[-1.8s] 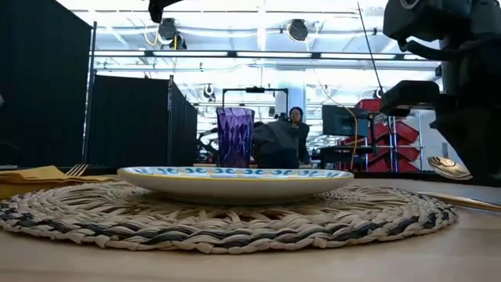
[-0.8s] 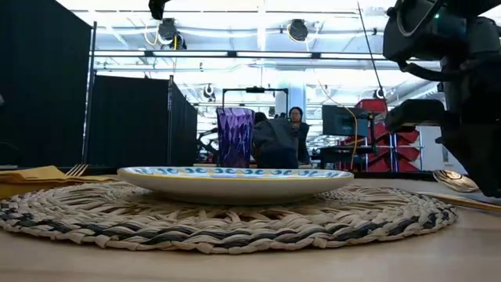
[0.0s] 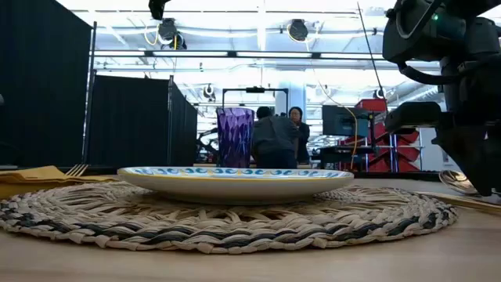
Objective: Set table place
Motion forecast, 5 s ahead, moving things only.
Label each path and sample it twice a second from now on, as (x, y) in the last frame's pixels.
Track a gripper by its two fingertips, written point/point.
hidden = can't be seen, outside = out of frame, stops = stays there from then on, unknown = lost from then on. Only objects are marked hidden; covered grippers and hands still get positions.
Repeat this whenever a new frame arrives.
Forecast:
right gripper: (483, 194)/(499, 194) (463, 174)/(485, 175) (467, 155)/(477, 154) (457, 168)/(464, 168) (450, 167)/(456, 167) (438, 160)/(444, 160) (423, 138)/(427, 137) (457, 166)/(462, 165) (463, 180)/(469, 180) (467, 185)/(474, 185) (392, 158)/(400, 159)

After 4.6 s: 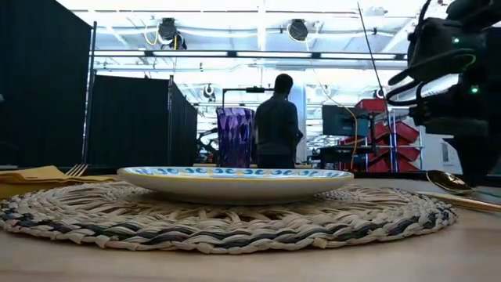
purple tumbler: (235, 141) (235, 141) (235, 141) (235, 141) (234, 141) (233, 141) (240, 140) (258, 120) (296, 83) (339, 103) (350, 126)
left gripper: outside outside (164, 29)/(167, 24) (168, 43)/(171, 38) (168, 43)/(171, 38) (168, 42)/(171, 38) (169, 42)/(172, 38) (169, 42)/(172, 37) (170, 40)/(173, 36) (171, 39)/(174, 34) (173, 37)/(176, 32)
right gripper: (468, 186)/(475, 186) (373, 151)/(381, 152) (277, 115)/(287, 117) (249, 112)/(263, 116) (247, 109)/(263, 113) (245, 106)/(262, 110) (250, 126)/(260, 128) (265, 120)/(271, 121) (299, 80)/(305, 81) (343, 103)/(348, 102) (354, 124)/(359, 123)

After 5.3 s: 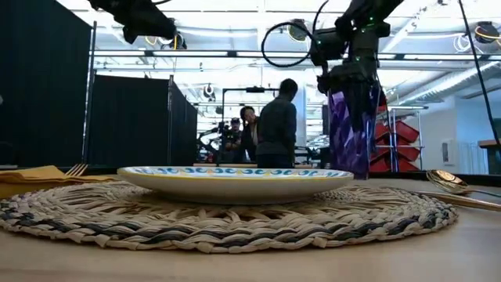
left gripper: (174, 37)/(176, 31) (174, 36)/(176, 31) (174, 36)/(176, 31) (174, 36)/(176, 31) (174, 36)/(176, 31) (174, 35)/(176, 30) (174, 34)/(176, 29) (173, 30)/(175, 23) (152, 13)/(150, 3) (138, 22)/(136, 11) (144, 32)/(143, 22)
right gripper: (355, 131)/(361, 130) (357, 134)/(362, 133) (358, 137)/(363, 136) (359, 136)/(366, 136) (359, 136)/(373, 135) (356, 109)/(370, 104) (354, 83)/(366, 73) (351, 52)/(361, 39) outside (400, 6)/(419, 0) outside

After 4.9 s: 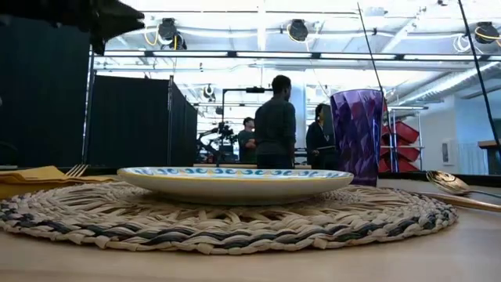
left gripper: (144, 26)/(143, 16) (142, 54)/(140, 46) (140, 83)/(138, 76) (139, 89)/(137, 82) (139, 89)/(138, 82) (139, 90)/(138, 84) (141, 91)/(139, 85) (140, 85)/(138, 78) (139, 78)/(137, 72) stops
right gripper: outside outside (428, 30)/(449, 10) (426, 31)/(446, 14) (431, 25)/(449, 13) (452, 2)/(467, 0) outside outside (425, 45)/(450, 32) (425, 51)/(449, 37) (424, 56)/(448, 42)

